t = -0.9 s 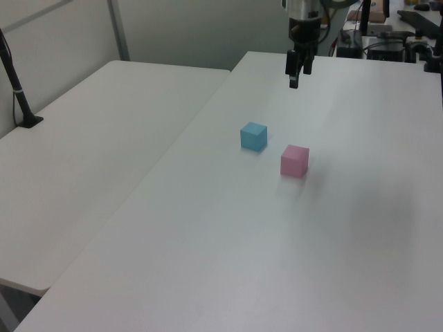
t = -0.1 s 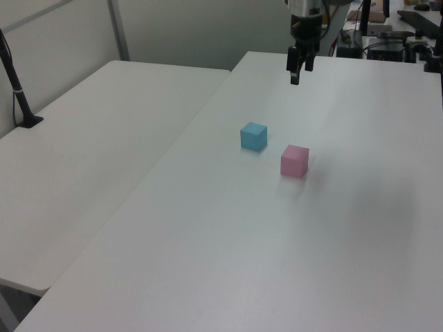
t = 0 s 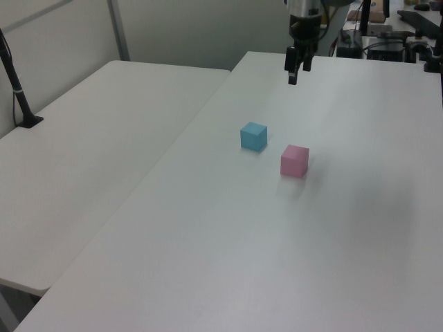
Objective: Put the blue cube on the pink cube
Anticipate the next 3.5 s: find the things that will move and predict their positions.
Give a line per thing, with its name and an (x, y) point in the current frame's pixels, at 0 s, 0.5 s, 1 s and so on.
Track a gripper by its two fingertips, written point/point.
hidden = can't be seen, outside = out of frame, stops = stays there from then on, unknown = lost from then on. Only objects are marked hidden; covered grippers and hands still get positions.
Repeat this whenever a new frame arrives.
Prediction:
blue cube: (254, 137) (254, 137) (254, 137) (256, 129) (267, 124) (294, 133) (298, 144) (298, 145)
gripper: (305, 71)/(292, 84) (279, 110)/(266, 122) (265, 129)/(253, 143) (258, 134)/(249, 143) (275, 123)/(267, 132) (303, 130)/(297, 141) (305, 134)/(297, 150) (308, 105)/(297, 122)

